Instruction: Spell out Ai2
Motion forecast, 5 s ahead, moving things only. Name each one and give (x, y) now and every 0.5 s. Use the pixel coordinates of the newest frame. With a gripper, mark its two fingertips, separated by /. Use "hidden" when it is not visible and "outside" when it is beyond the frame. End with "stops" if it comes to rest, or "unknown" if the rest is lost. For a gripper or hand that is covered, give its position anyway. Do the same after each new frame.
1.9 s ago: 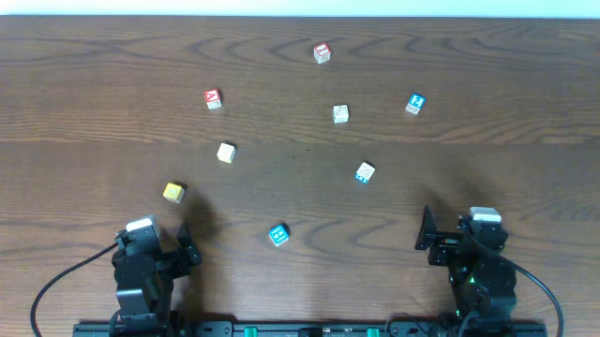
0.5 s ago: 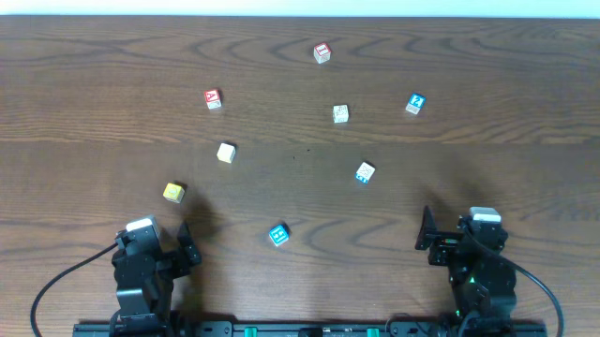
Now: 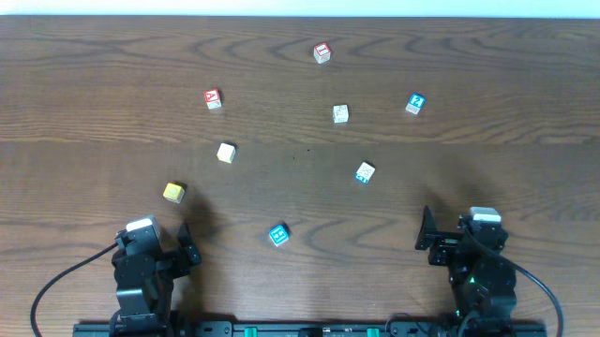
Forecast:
robot's right gripper: (427, 208)/(477, 211) (421, 198)/(469, 198) (424, 178)/(467, 173) (370, 104)/(408, 97) (292, 15)/(332, 6) outside (301, 26)/(338, 25) (310, 42)/(346, 36) (313, 48)/(341, 40) (318, 47)/(335, 42) (319, 47)/(330, 43)

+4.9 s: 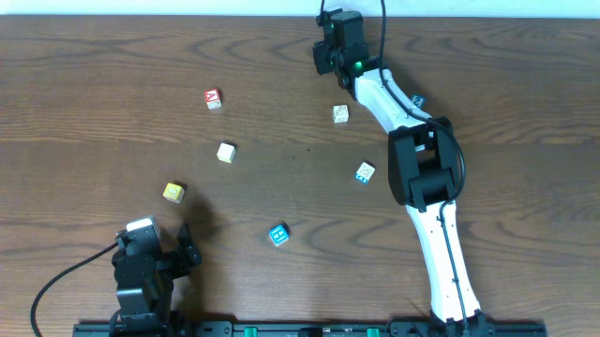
red letter I block: hidden hidden hidden hidden (314, 116) (300, 129) (293, 127) (308, 141) (317, 152) (308, 144) (306, 145)
robot's right gripper: (319, 47)/(331, 43) (315, 48)/(325, 45) (315, 48)/(324, 45) (314, 47)/(324, 44) (303, 84)/(312, 78) (282, 125)/(287, 116) (283, 127)/(289, 119) (292, 142)/(297, 133) (308, 154)/(311, 144) (303, 155)/(305, 145) (300, 150)/(300, 140)

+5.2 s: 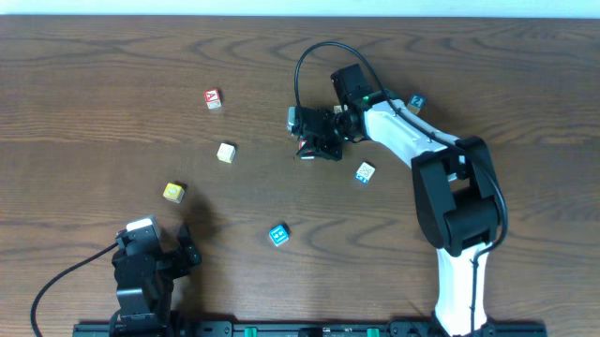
red letter I block: (307, 149) (307, 149) (307, 149) (307, 149) (307, 148) (307, 145) (309, 139) stops
robot's right gripper: (300, 154)/(301, 144) (300, 155)/(301, 142) (299, 155)/(302, 136) (298, 155)/(304, 127) (304, 159)/(312, 128) (309, 156)/(318, 124) (312, 148)/(319, 127) (311, 150)/(320, 122) (310, 136)/(319, 110) (301, 102)/(301, 102) (300, 110)/(300, 110)

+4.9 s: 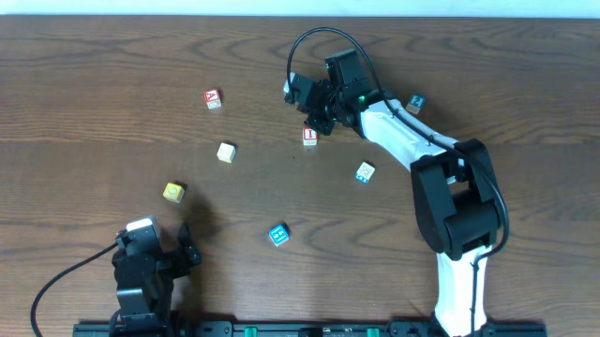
robot's right gripper: (300, 110)/(300, 110) (304, 120)/(304, 120) (308, 125)/(308, 125) (308, 129)/(308, 129) (307, 130)/(307, 130) (310, 124)/(310, 124) (348, 100)/(348, 100) (373, 129)/(398, 106) (373, 143)/(418, 107) (371, 72)/(425, 60) (402, 65)/(444, 73)

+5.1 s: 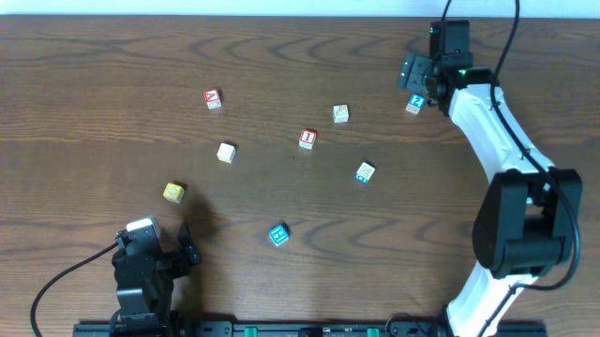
robot's right gripper: (408, 69)/(447, 79) (402, 91)/(436, 103) (400, 99)/(429, 110) (399, 98)/(427, 109) (406, 101)/(419, 106) (407, 102)/(417, 106) (386, 89)/(397, 91) (318, 116)/(329, 115) (318, 132)/(328, 132) stops

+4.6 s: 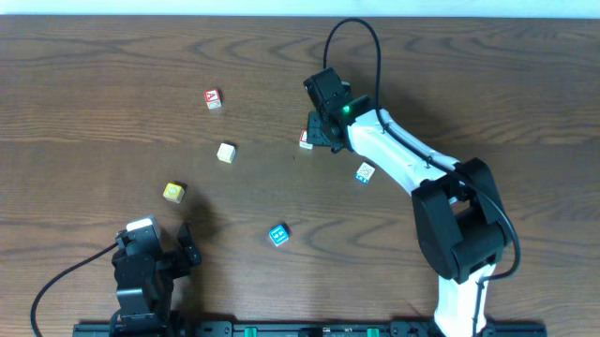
robot's right gripper: (321, 133)/(331, 134) (317, 131)/(327, 131) (317, 131)/(327, 132) (318, 136)/(330, 136) (315, 135)/(333, 136) (317, 128)/(337, 130) (309, 131)/(333, 138) (306, 127)/(331, 136) (304, 126)/(331, 135) (301, 126)/(329, 135) (299, 124)/(332, 133)

